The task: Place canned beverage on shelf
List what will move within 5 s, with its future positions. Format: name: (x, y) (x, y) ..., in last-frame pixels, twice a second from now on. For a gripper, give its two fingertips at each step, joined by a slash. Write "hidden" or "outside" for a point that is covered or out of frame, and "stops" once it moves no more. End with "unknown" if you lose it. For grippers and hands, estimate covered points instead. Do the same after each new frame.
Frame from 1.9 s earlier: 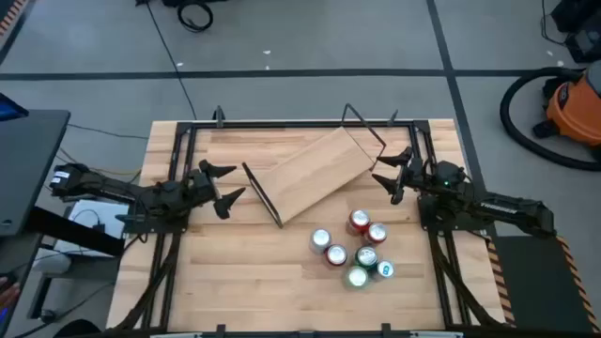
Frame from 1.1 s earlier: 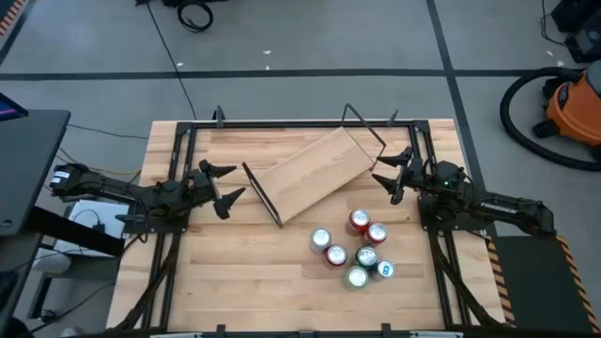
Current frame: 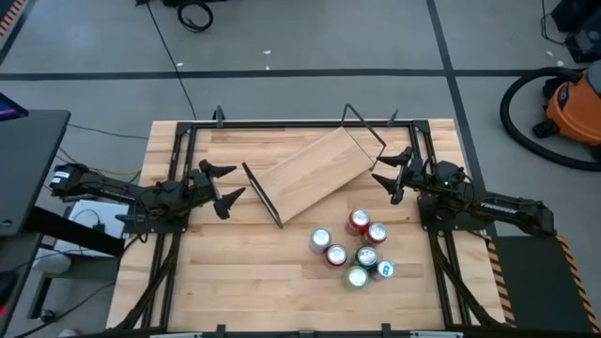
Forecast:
robot's left gripper: (237, 168)/(246, 188) (237, 168)/(246, 189) (238, 171)/(245, 189) (239, 172)/(245, 190) (262, 190)/(263, 216) (293, 221)/(290, 248) (318, 220)/(317, 247) (326, 221)/(328, 247) (326, 221)/(326, 247) (324, 223)/(323, 248) (321, 224)/(321, 243)
robot's right gripper: (371, 174)/(376, 158) (371, 174)/(376, 158) (371, 174)/(376, 158) (374, 169)/(379, 153) (378, 164)/(380, 151) (376, 192)/(370, 179) (365, 199)/(364, 182) (365, 201)/(364, 183) (364, 213)/(362, 193) stops

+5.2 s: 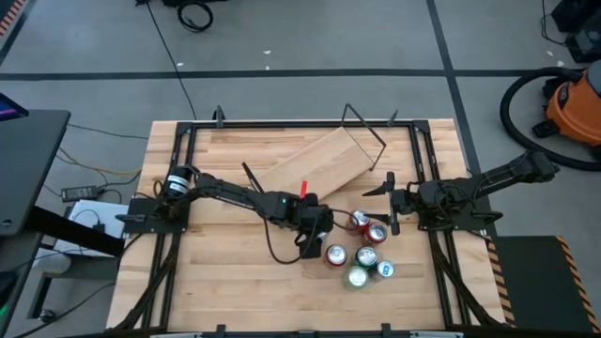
silver can: (318, 237) hidden hidden hidden hidden (278, 166) (276, 165) (273, 169) stops
robot's left gripper: (320, 219)/(321, 238) (320, 197)/(324, 217) (307, 186)/(311, 206) (293, 171)/(299, 191) (271, 155)/(283, 171) (270, 155)/(282, 169) (271, 157)/(282, 170) (268, 160)/(278, 174) (265, 161)/(276, 175) (265, 160)/(277, 176) (267, 156)/(280, 173)

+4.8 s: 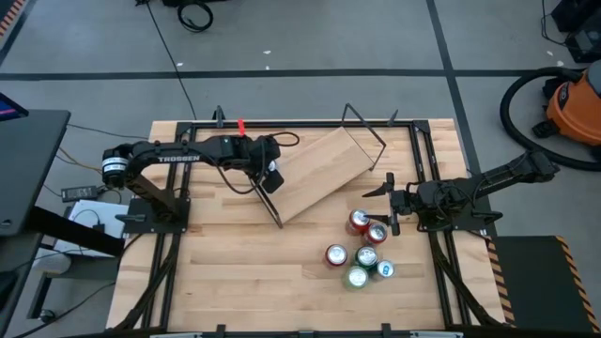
robot's left gripper: (265, 159)/(278, 176) (275, 148)/(286, 168) (288, 168)/(297, 190) (311, 200)/(316, 223) (332, 221)/(333, 247) (338, 229)/(338, 255) (342, 239)/(339, 266) (341, 243)/(338, 269) (340, 243)/(337, 267) (337, 241)/(335, 262) (321, 211)/(322, 232)

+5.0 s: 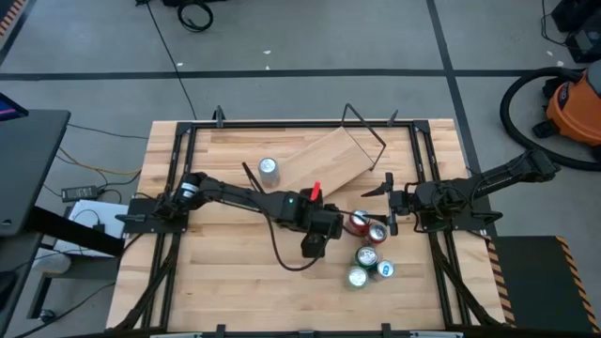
robot's left gripper: (321, 211)/(322, 232) (309, 196)/(310, 218) (305, 188)/(307, 209) (288, 179)/(295, 199) (285, 185)/(293, 204) (292, 186)/(298, 206) (287, 182)/(301, 196) (282, 184)/(297, 198) (280, 184)/(295, 198) (282, 187)/(295, 202) (283, 188)/(294, 205)

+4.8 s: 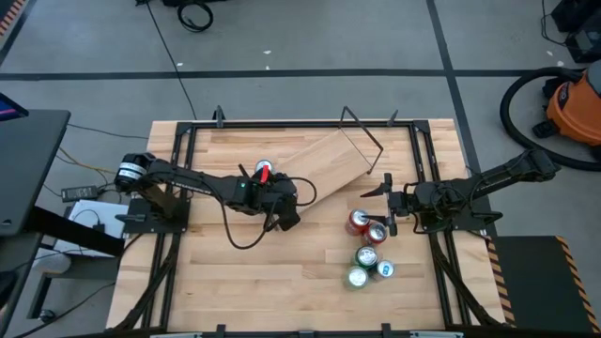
robot's left gripper: (283, 188)/(294, 205) (282, 187)/(292, 204) (281, 186)/(291, 203) (280, 184)/(291, 203) (280, 182)/(291, 201) (281, 181)/(293, 201) (296, 182)/(306, 204) (318, 200)/(324, 223) (332, 206)/(336, 229) (338, 207)/(342, 231) (342, 205)/(348, 227)

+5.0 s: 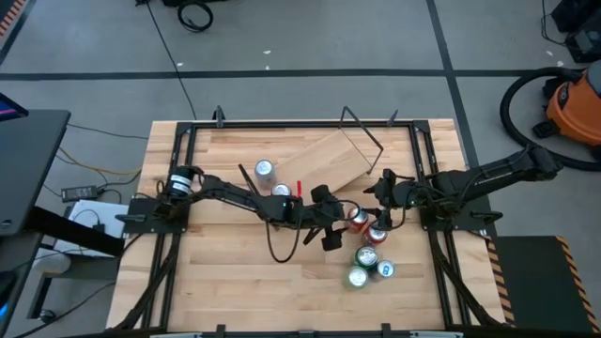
red can: (356, 221) (357, 220) (359, 220) (358, 221) hidden hidden (357, 206) (356, 204) (353, 207) (351, 210) (352, 212)
robot's left gripper: (342, 205)/(348, 227) (340, 199)/(347, 221) (335, 198)/(341, 221) (328, 202)/(332, 226) (325, 216)/(325, 239) (325, 221)/(326, 245) (325, 212)/(330, 235) (328, 209)/(335, 231) (339, 204)/(347, 225) (340, 199)/(349, 223) (344, 209)/(350, 234)
robot's right gripper: (361, 208)/(364, 191) (359, 205)/(362, 188) (360, 212)/(361, 194) (351, 222)/(351, 204) (354, 227)/(355, 206) (357, 221)/(362, 203) (355, 212)/(363, 196) (354, 208)/(361, 191) (350, 213)/(355, 196) (354, 215)/(359, 197) (361, 214)/(366, 196)

